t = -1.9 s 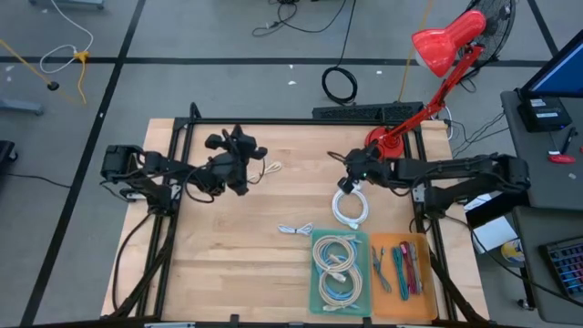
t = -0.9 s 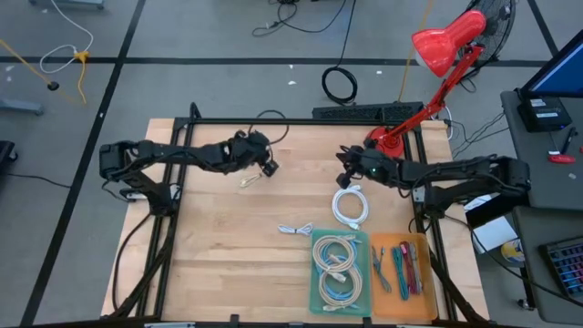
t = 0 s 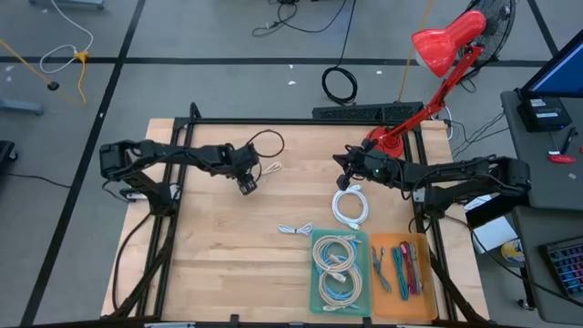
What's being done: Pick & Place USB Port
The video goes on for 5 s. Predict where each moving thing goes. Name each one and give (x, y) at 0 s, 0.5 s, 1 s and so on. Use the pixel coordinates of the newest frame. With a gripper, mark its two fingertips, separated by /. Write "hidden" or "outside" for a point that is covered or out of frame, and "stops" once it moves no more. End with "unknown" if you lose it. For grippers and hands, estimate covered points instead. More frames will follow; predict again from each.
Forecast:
cream bundled cable: (261, 174) (262, 174) (264, 174) (273, 166) (291, 149) (295, 155) (299, 165) (302, 164) (304, 161) (310, 161) (358, 188)
robot's left gripper: (245, 168)/(250, 177) (250, 174)/(255, 183) (256, 181)/(259, 188) (264, 165)/(264, 166) (290, 154)/(290, 154) (292, 153)/(292, 153) (294, 169)/(294, 169) (300, 166)/(300, 166) (300, 163)/(300, 163) (292, 158)/(293, 163) (269, 162)/(273, 172)
robot's right gripper: (332, 156)/(332, 156) (332, 155)/(332, 155) (332, 155)/(332, 155) (328, 156)/(328, 156) (317, 154)/(319, 151) (305, 163)/(306, 153) (302, 168)/(303, 156) (302, 168)/(303, 157) (302, 162)/(302, 159) (304, 158)/(304, 158) (352, 174)/(352, 174)

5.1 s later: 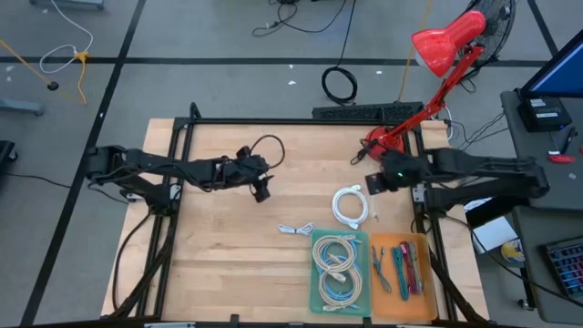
cream bundled cable: (374, 198) (389, 234) (394, 263) (392, 272) stops
robot's left gripper: (269, 165)/(273, 175) (277, 176)/(280, 186) (281, 179)/(284, 189) (282, 183)/(285, 193) (283, 185)/(285, 195) (283, 185)/(285, 195) (283, 187)/(285, 197) (283, 187)/(285, 197) (286, 185)/(288, 196) (287, 177)/(290, 188) (285, 170)/(289, 180)
robot's right gripper: (367, 184)/(367, 184) (387, 216)/(387, 216) (395, 254)/(395, 254) (393, 260)/(393, 260) (388, 267)/(388, 267) (394, 264)/(394, 264) (387, 263)/(392, 262) (373, 243)/(379, 242) (349, 201)/(353, 195) (347, 167)/(352, 161) (352, 169)/(356, 164)

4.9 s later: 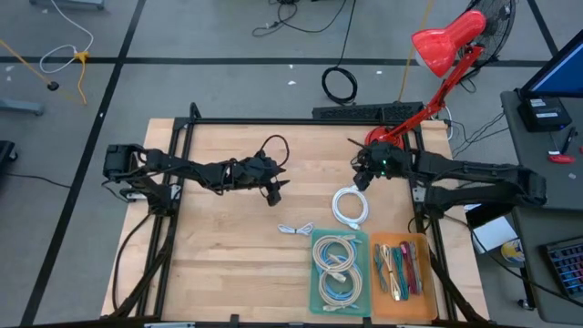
white coiled cable: (350, 207) (350, 207) (350, 207) (350, 206) (350, 205) (349, 204) (348, 203) (339, 198) (327, 190) (322, 203) (331, 246)
robot's left gripper: (286, 171)/(289, 181) (285, 170)/(289, 180) (284, 170)/(288, 180) (284, 172)/(287, 181) (283, 172)/(286, 182) (283, 173)/(286, 182) (283, 173)/(286, 182) (283, 175)/(286, 184) (284, 180)/(287, 190) (283, 186)/(286, 196) (284, 191)/(287, 200)
robot's right gripper: (352, 165)/(356, 160) (348, 192)/(349, 187) (350, 196)/(352, 189) (346, 193)/(347, 186) (346, 190)/(346, 183) (346, 189)/(347, 182) (344, 193)/(345, 184) (345, 187)/(345, 186) (335, 163)/(336, 162) (318, 189)/(318, 188) (337, 259)/(336, 257)

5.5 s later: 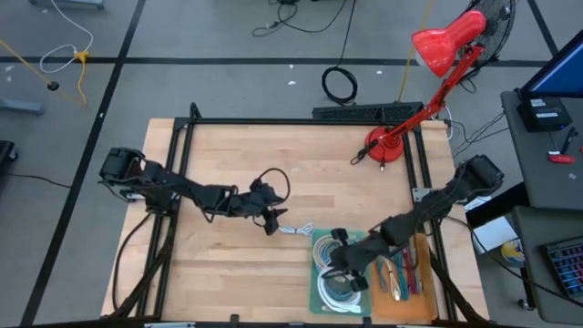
robot's left gripper: (284, 200)/(287, 210) (283, 203)/(287, 213) (280, 204)/(284, 213) (279, 204)/(283, 213) (279, 205)/(283, 215) (280, 205)/(284, 215) (283, 196)/(287, 206) (286, 201)/(287, 211) (285, 215)/(284, 226) (294, 227)/(291, 237) (285, 223)/(284, 234)
robot's right gripper: (330, 272)/(330, 270) (329, 270)/(328, 268) (330, 260)/(329, 258) (332, 262)/(331, 260) (331, 268)/(328, 263) (325, 257)/(322, 247) (322, 227)/(320, 219) (320, 187)/(321, 179) (324, 174)/(328, 168) stops

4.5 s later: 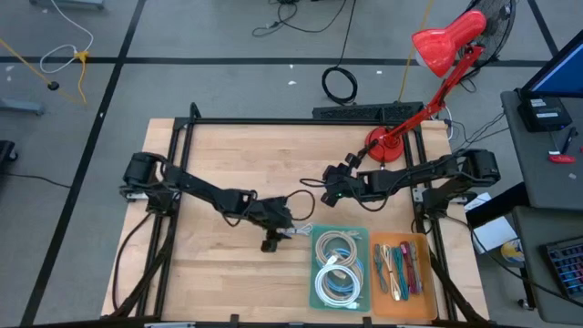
small white bundled cable: (295, 229) (295, 230) (287, 201) (277, 166) (290, 160) (308, 167) (316, 168) (318, 169) (320, 167) (318, 168) (315, 166)
robot's left gripper: (294, 227)/(291, 237) (285, 223)/(284, 234) (281, 220)/(281, 220) (257, 160)/(258, 161) (284, 172)/(285, 173) (296, 174)/(297, 175) (303, 173)/(303, 174) (305, 175)/(305, 176) (307, 174)/(307, 175) (307, 175)/(307, 176) (297, 170)/(299, 183)
robot's right gripper: (325, 175)/(329, 169) (325, 176)/(329, 169) (326, 176)/(330, 169) (313, 156)/(318, 150) (309, 164)/(309, 155) (311, 178)/(310, 168) (311, 178)/(310, 168) (311, 178)/(310, 168) (310, 177)/(309, 169) (310, 174)/(310, 172) (307, 168)/(307, 167)

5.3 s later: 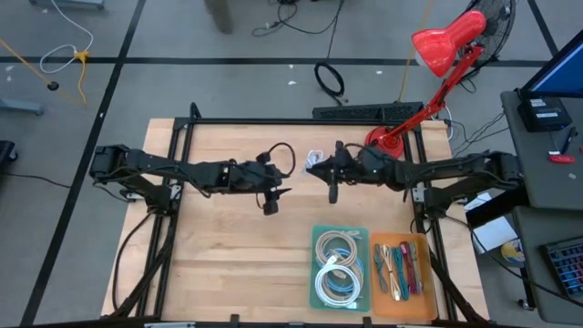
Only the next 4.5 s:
small white bundled cable: (312, 161) (334, 178) (355, 198) (369, 223) (384, 245) (391, 261) (386, 262) stops
robot's left gripper: (290, 177)/(291, 188) (282, 186)/(283, 197) (280, 191)/(281, 201) (280, 192)/(281, 202) stops
robot's right gripper: (306, 167)/(306, 167) (324, 191)/(324, 190) (350, 208)/(350, 208) (364, 228)/(365, 228) (380, 256)/(380, 255) (393, 271)/(394, 271) (387, 274)/(387, 274) (388, 272)/(389, 272) (393, 271)/(393, 270) (387, 275)/(389, 275)

